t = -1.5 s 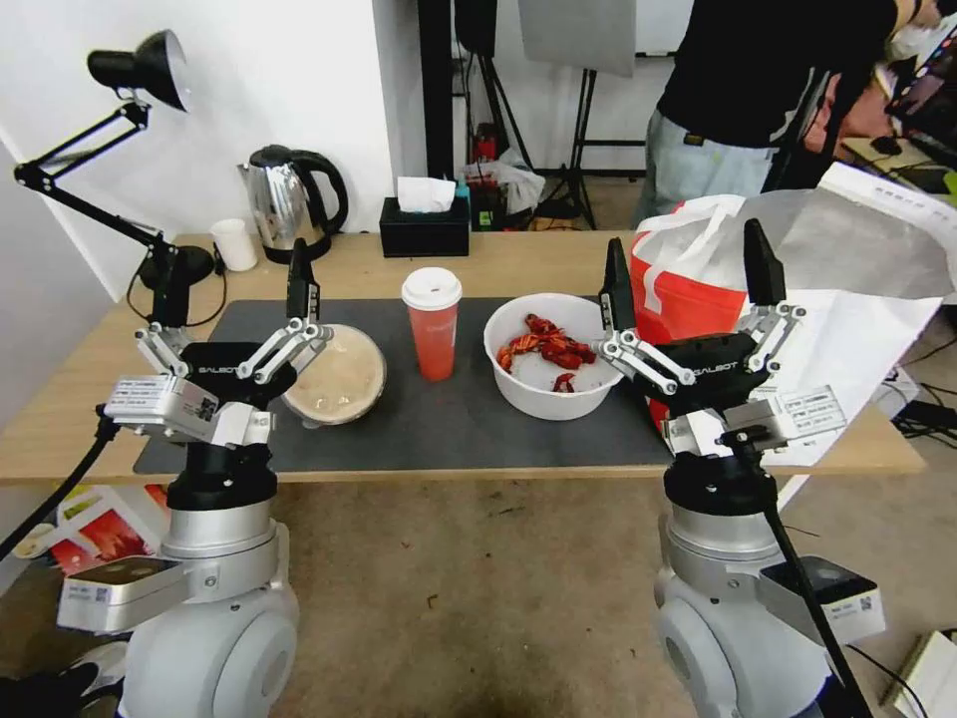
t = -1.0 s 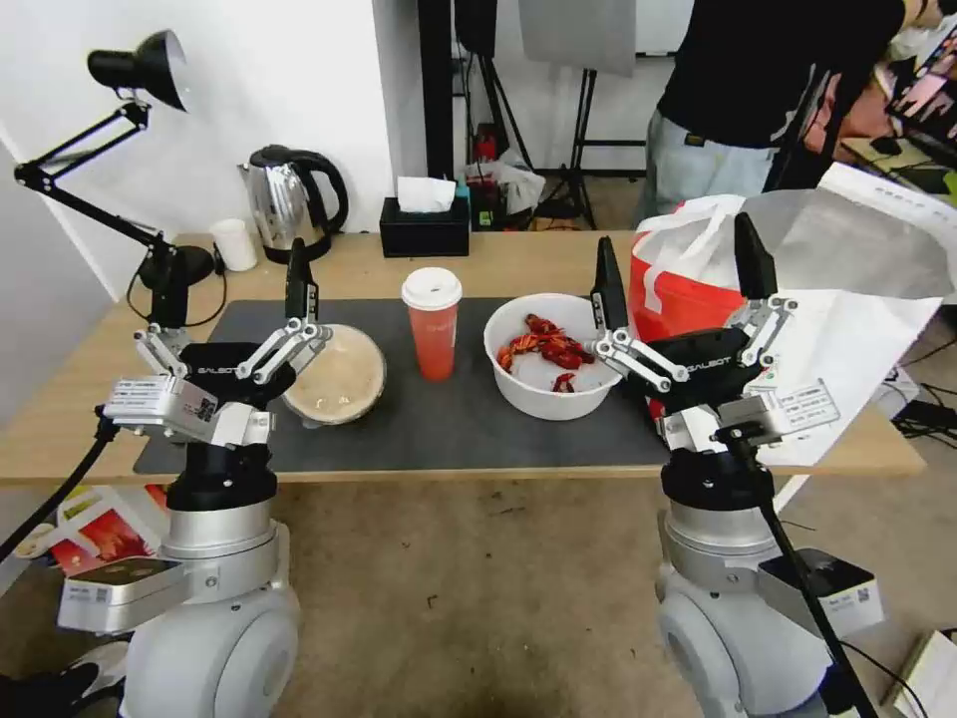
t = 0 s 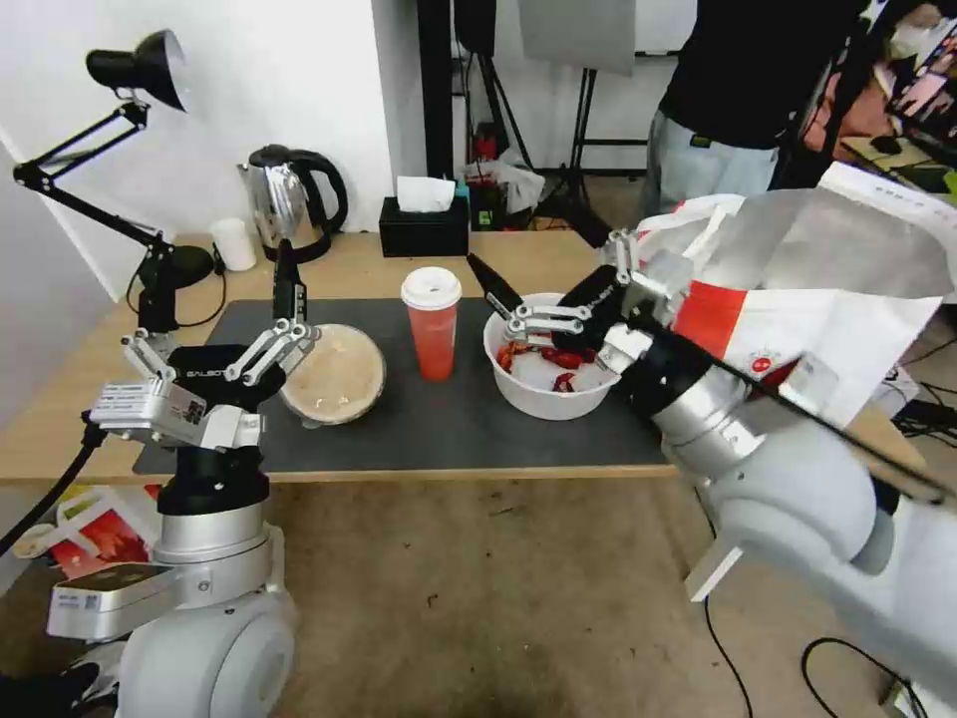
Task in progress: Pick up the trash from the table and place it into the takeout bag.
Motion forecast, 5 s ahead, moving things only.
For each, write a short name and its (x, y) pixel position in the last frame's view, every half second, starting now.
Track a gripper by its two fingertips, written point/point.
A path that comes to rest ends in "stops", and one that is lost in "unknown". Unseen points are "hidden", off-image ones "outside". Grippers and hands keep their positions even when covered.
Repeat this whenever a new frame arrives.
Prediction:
robot's left gripper: (172, 257)/(286, 245) (202, 250)/(311, 241) (219, 237)/(324, 230) (211, 237)/(317, 229) (201, 241)/(307, 230) (177, 251)/(287, 236) stops
robot's right gripper: (552, 200)/(471, 255) (563, 268)/(501, 324) (596, 296)/(544, 350) (562, 286)/(514, 339) (524, 291)/(483, 348) (481, 308)/(442, 363) (481, 337)/(443, 392) (499, 340)/(460, 394) (514, 352)/(473, 402) (521, 364)/(479, 410) (527, 363)/(484, 406)

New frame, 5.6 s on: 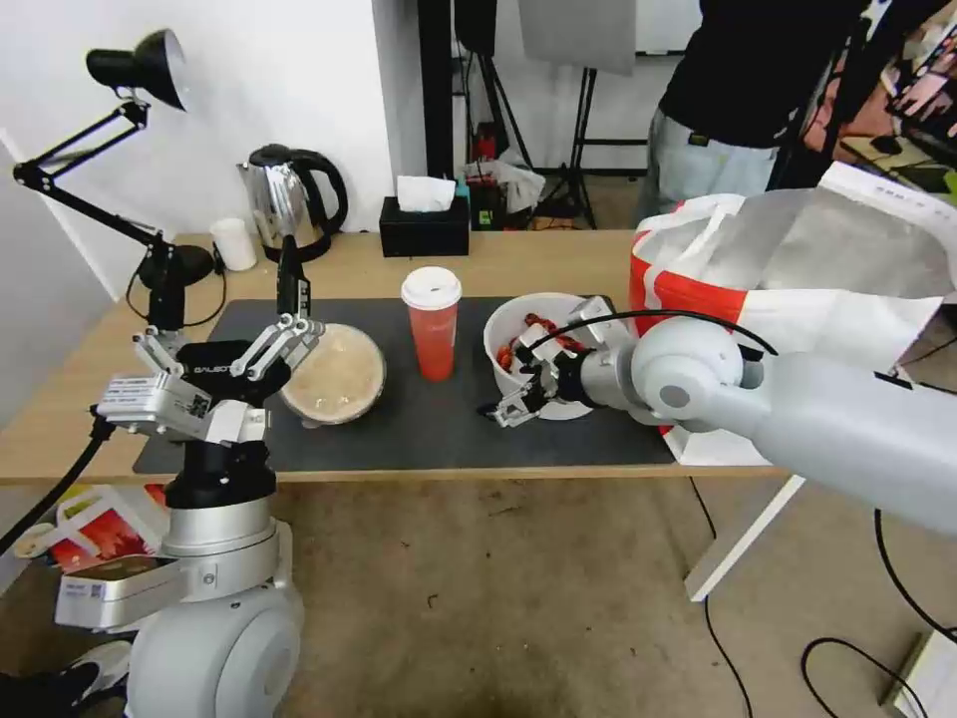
white bowl with crayfish: (553, 356) (553, 356) (550, 358) (535, 365) (535, 361) (539, 332) (544, 303) (540, 260) (540, 153) (565, 67) (649, 73)
robot's right gripper: (523, 366)/(481, 407) (518, 371)/(481, 405) (503, 379)/(490, 391) (495, 389)/(495, 389) (495, 387)/(494, 388) (496, 351)/(496, 351) (505, 321)/(505, 321) (500, 271)/(500, 271) (477, 154)/(477, 155) (501, 49)/(501, 49) (594, 55)/(593, 56)

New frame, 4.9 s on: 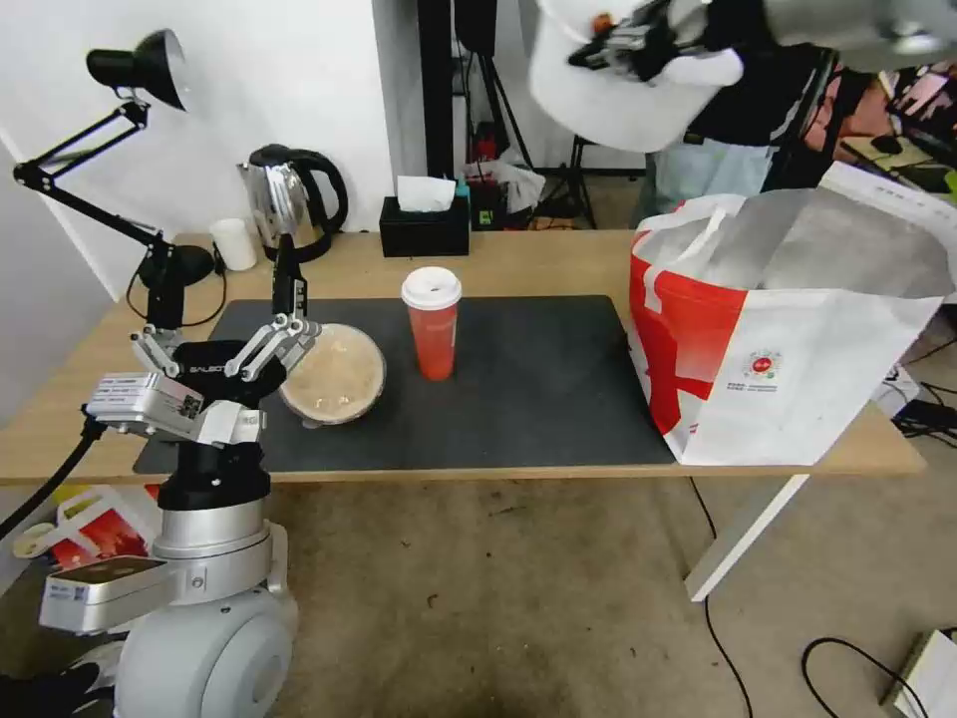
white bowl with crayfish: (636, 67) (701, 96) (736, 117) (775, 174) (792, 206) (794, 224) (787, 221) (765, 227) (760, 225) (758, 258) (755, 265)
robot's right gripper: (580, 52)/(579, 52) (642, 89)/(642, 90) (675, 112)/(674, 113) (708, 166)/(707, 166) (724, 223)/(724, 224) (721, 254)/(721, 254) (712, 244)/(712, 245) (690, 246)/(690, 246) (684, 257)/(684, 257) (699, 231)/(667, 261) (716, 189)/(657, 241)

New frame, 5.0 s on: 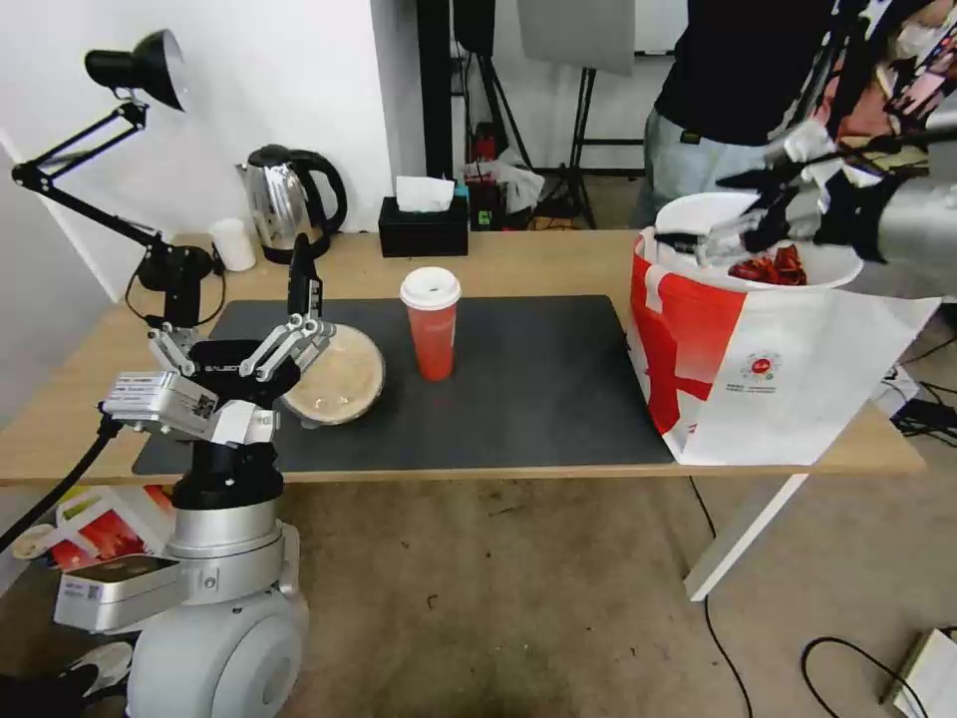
robot's left gripper: (198, 254)/(303, 240) (194, 257)/(300, 243) (189, 261)/(296, 247) (186, 263)/(293, 249) (184, 265)/(292, 250) (181, 266)/(289, 251) (182, 268)/(290, 252) (181, 270)/(289, 255) stops
robot's right gripper: (716, 189)/(657, 241) (670, 75)/(603, 126) (582, 88)/(519, 133) (513, 205)/(449, 255) (530, 262)/(463, 311) (549, 259)/(472, 306) (589, 239)/(503, 285) (623, 289)/(523, 323) (638, 270)/(532, 301) (632, 246)/(525, 279) (566, 248)/(468, 286)

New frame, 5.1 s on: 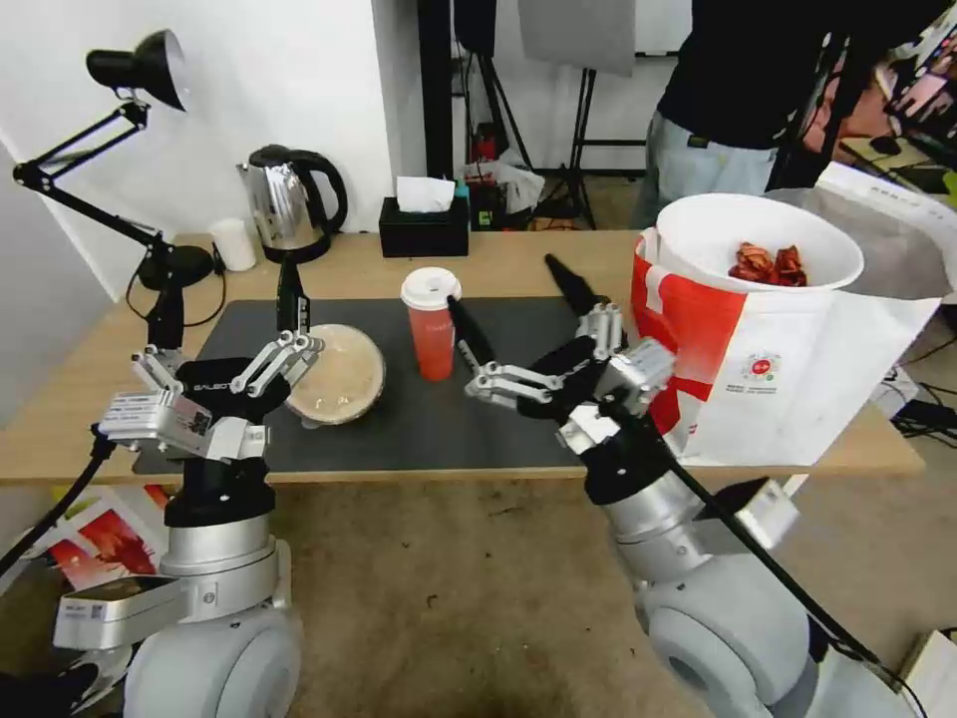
robot's right gripper: (551, 255)/(456, 295) (496, 294)/(417, 334) (476, 298)/(403, 331) (481, 295)/(409, 320) (497, 297)/(426, 317) (504, 307)/(437, 324) (501, 299)/(437, 313) (493, 301)/(431, 314) (480, 308)/(420, 322) (474, 302)/(413, 315) (461, 304)/(404, 317)

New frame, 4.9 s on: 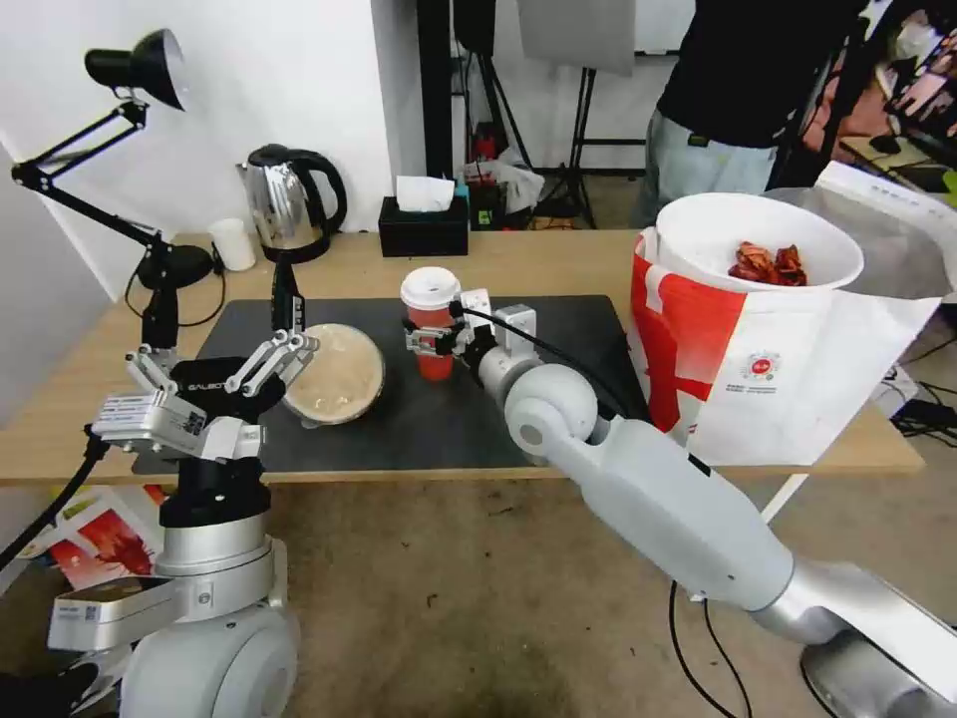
red cup with white lid: (432, 322) (429, 322) (429, 303) (436, 249) (478, 174) (551, 96) (650, 50) (742, 56) (808, 72) (831, 81) (818, 112)
robot's left gripper: (174, 275)/(284, 259) (175, 271)/(284, 255) (176, 271)/(286, 256) (176, 268)/(285, 252) (178, 266)/(287, 250) (190, 264)/(298, 248) (196, 259)/(303, 244) (211, 254)/(314, 240) stops
robot's right gripper: (464, 305)/(405, 317) (445, 307)/(409, 315) (433, 291)/(420, 294) (434, 236)/(430, 236) (462, 164)/(458, 164) (545, 70)/(540, 71) (662, 8)/(657, 9) (749, 34)/(745, 34) (825, 44)/(820, 45) (838, 60)/(833, 61) (820, 96)/(816, 97)

